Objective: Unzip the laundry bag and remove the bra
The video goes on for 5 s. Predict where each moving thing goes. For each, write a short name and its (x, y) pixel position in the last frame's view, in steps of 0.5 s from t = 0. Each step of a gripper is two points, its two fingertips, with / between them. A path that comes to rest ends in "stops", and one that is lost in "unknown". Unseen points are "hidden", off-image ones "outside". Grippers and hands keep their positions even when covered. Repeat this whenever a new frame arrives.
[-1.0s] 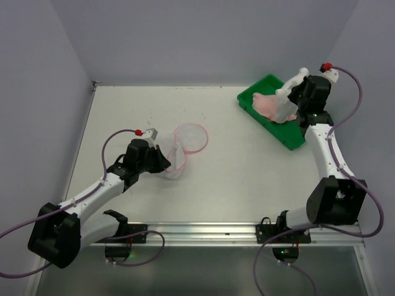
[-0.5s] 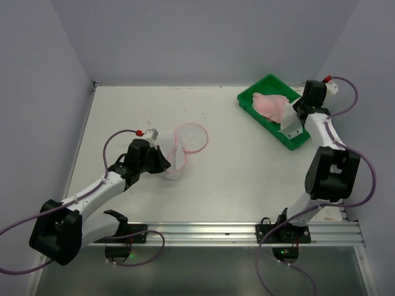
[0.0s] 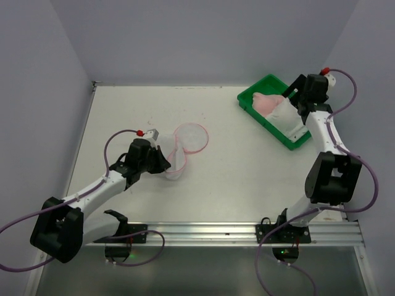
white mesh laundry bag with pink trim: (180, 150) (180, 150) (180, 159) (180, 161) (178, 163) (190, 160) (197, 155) (191, 161) (189, 166) stops
robot's left gripper: (170, 164)/(170, 164) (170, 164)/(170, 164) (166, 167)/(166, 167) (165, 169)/(165, 169) (163, 171)/(163, 171) (165, 173)/(165, 173) (176, 166)/(176, 166) (179, 164)/(179, 164) (178, 165)/(178, 165) (167, 167)/(175, 165) (163, 160)/(172, 157)
robot's right gripper: (287, 93)/(302, 105) (218, 112)/(235, 116) (201, 139)/(218, 140) (203, 149)/(214, 147) (208, 153)/(209, 153) (226, 142)/(226, 142) (227, 136)/(227, 136) (190, 149)/(190, 149) (175, 167)/(175, 167) (174, 172)/(174, 171) (174, 172)/(174, 172)

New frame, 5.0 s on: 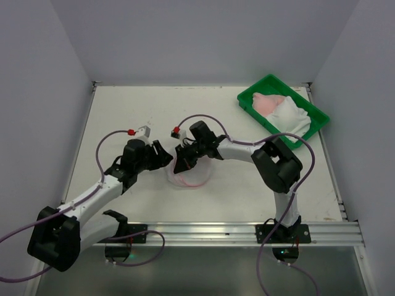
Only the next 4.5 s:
robot's left gripper: (162, 159)/(171, 157) (165, 159)/(171, 157) (174, 159)/(174, 159) (174, 160)/(176, 160) (165, 151)/(176, 148) (146, 138)/(164, 132) (111, 121)/(133, 115) (76, 140)/(101, 131) (82, 147)/(106, 138) (83, 147)/(108, 138)
robot's right gripper: (174, 172)/(174, 172) (175, 171)/(175, 171) (172, 170)/(172, 170) (173, 178)/(176, 176) (171, 172)/(177, 166) (174, 156)/(187, 146) (244, 103)/(269, 102) (298, 141)/(325, 142) (300, 149)/(327, 150) (298, 149)/(325, 150)

